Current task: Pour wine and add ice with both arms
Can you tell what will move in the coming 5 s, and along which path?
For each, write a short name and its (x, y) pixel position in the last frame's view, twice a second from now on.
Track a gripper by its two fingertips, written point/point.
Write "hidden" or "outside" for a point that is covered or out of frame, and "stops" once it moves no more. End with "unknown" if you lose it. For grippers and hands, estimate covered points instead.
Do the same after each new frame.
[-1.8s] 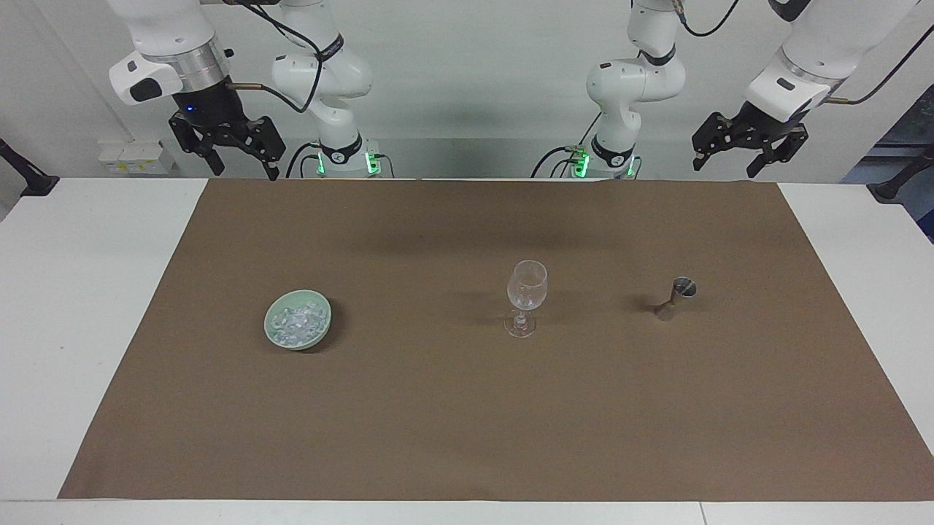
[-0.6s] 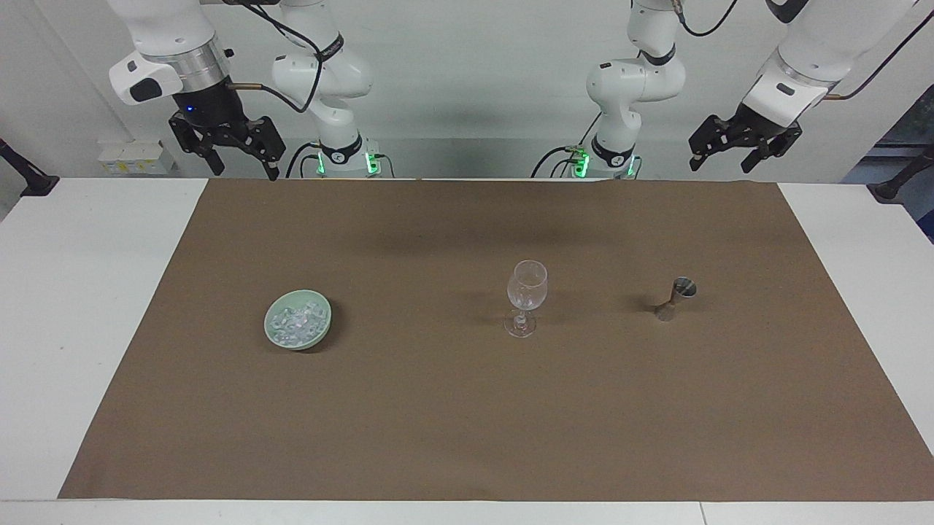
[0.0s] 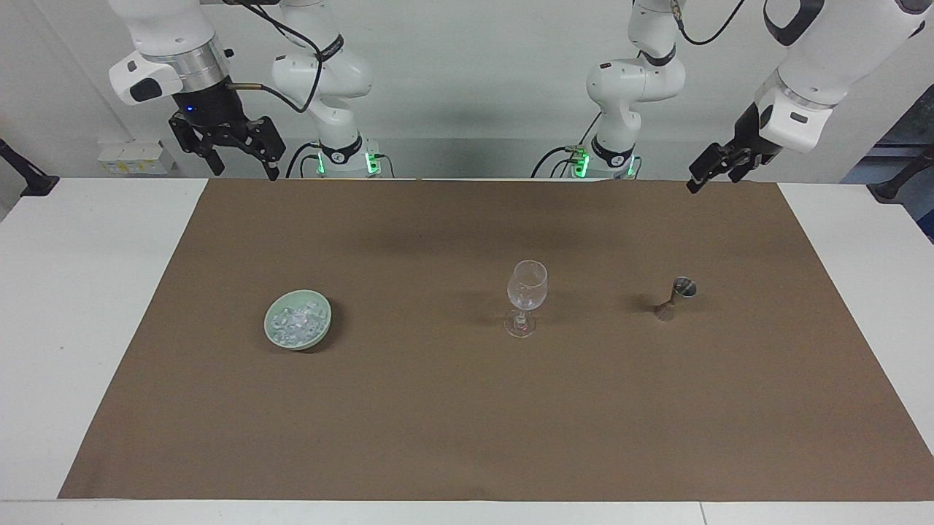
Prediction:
robot's left gripper: (695, 191)/(733, 180) (716, 220)/(737, 199) (725, 249)/(729, 219) (730, 279)/(725, 246) (721, 305)/(707, 271) (707, 320)/(689, 285) (692, 327)/(675, 291) (688, 327)/(672, 292) (680, 322)/(669, 297) stops

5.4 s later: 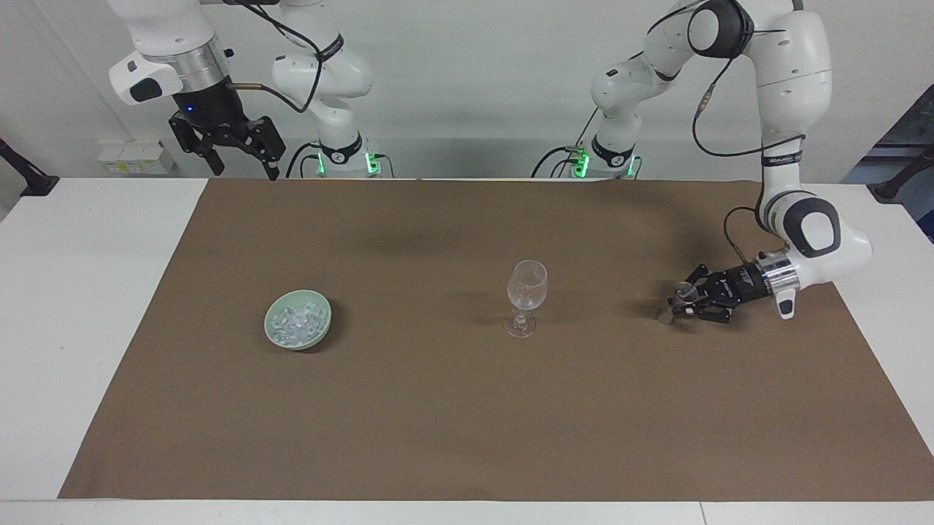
metal jigger: (676, 302) (679, 299) (677, 290) (661, 279) (638, 270) (604, 269) (577, 268) (566, 271) (566, 280) (565, 286) (564, 288)
robot's left gripper: (674, 313)/(671, 305) (674, 308)/(670, 300) (678, 300)/(675, 292) (660, 289)/(657, 280) (635, 281)/(632, 272) (603, 281)/(600, 273) (573, 279)/(571, 271) (564, 283)/(563, 275) (568, 292)/(567, 284) (565, 296)/(564, 289) (565, 299)/(565, 292)

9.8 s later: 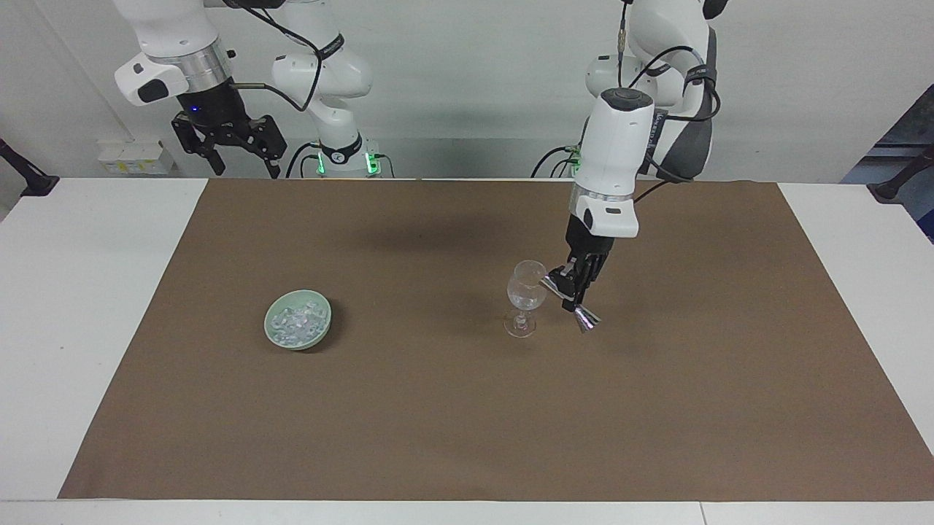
metal jigger: (569, 302) (571, 303) (566, 301) (561, 299) (561, 300) (562, 300) (562, 300) (562, 298) (572, 285) (596, 279) (632, 293)
robot's left gripper: (570, 309)/(575, 305) (573, 310)/(578, 306) (566, 308)/(572, 304) (560, 306)/(566, 302) (561, 308)/(567, 304) (562, 308)/(568, 304) (561, 308)/(567, 304) (561, 307)/(567, 303) (564, 289)/(569, 284) (594, 286)/(594, 279) (635, 305)/(632, 296)

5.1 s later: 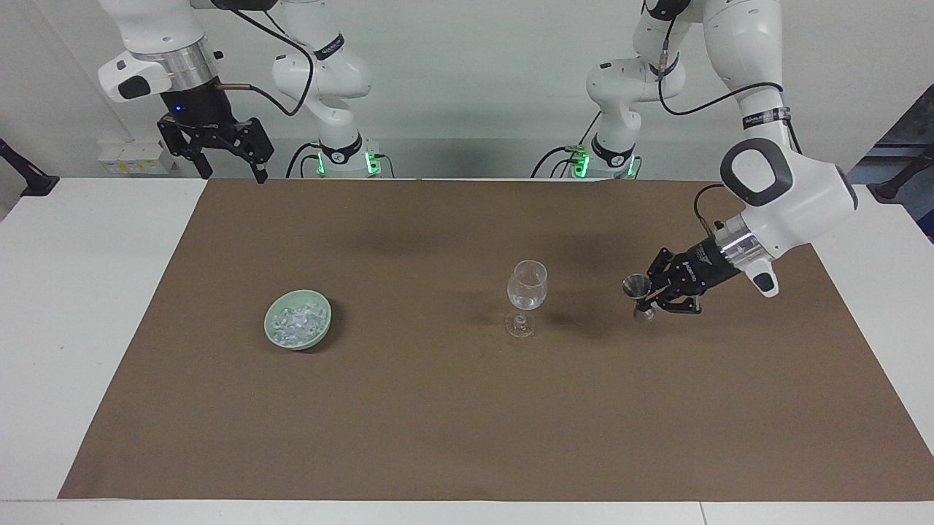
metal jigger: (641, 298) (664, 305) (677, 309) stops
clear ice cube: (295, 318) (295, 318) (295, 318) (295, 318) (295, 318) (295, 318) (295, 318) (291, 315) (279, 296) (272, 258) (293, 241)
robot's left gripper: (642, 309)/(638, 301) (664, 316)/(660, 307) (679, 318)/(674, 310) (679, 320)/(674, 312) (677, 315)/(672, 307) (688, 322)/(672, 294) (706, 320)/(688, 285) (729, 303)/(721, 272) (730, 287)/(736, 265) (721, 267)/(753, 258) (708, 240)/(758, 240)
robot's right gripper: (210, 175)/(261, 180) (217, 206)/(266, 211) (226, 257)/(273, 262) (247, 289)/(293, 292) (268, 303)/(308, 305) (277, 313)/(313, 314) (281, 317)/(312, 318) (289, 319)/(299, 320) (274, 297)/(284, 299) (268, 253)/(279, 255) (278, 243)/(290, 244)

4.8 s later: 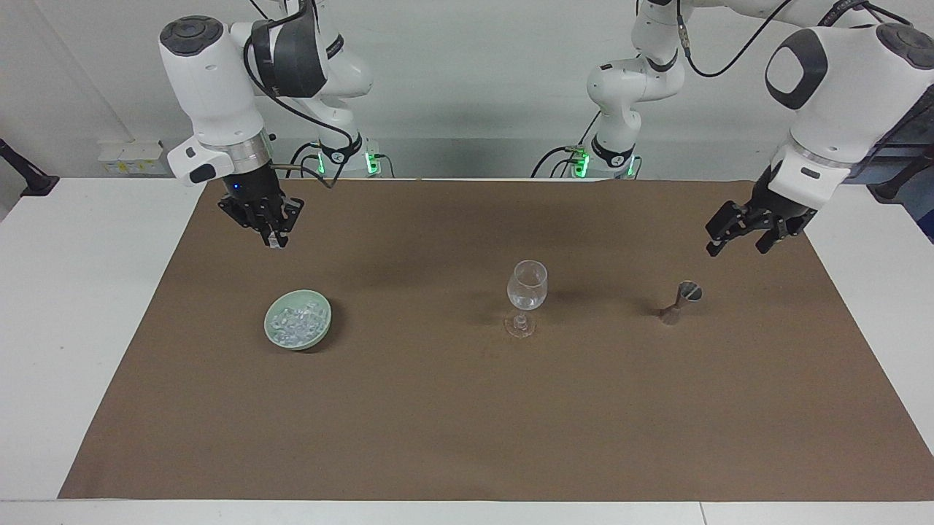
clear ice cube: (274, 242) (327, 239) (408, 220) (485, 228) (519, 239) (528, 250) (529, 267) (533, 270) (532, 282) (529, 293) (528, 296)
robot's left gripper: (714, 251)/(760, 248) (704, 217)/(757, 219) (707, 211)/(760, 212) (702, 203)/(755, 206) (710, 194)/(764, 197) (718, 193)/(772, 196) stops
robot's right gripper: (272, 242)/(283, 243) (322, 240)/(334, 241) (406, 219)/(418, 219) (482, 231)/(493, 231) (513, 242)/(525, 241) (523, 252)/(534, 251) (524, 271)/(535, 271) (527, 271)/(538, 271) (522, 272)/(538, 272) (515, 270)/(538, 271) (488, 253)/(529, 255)

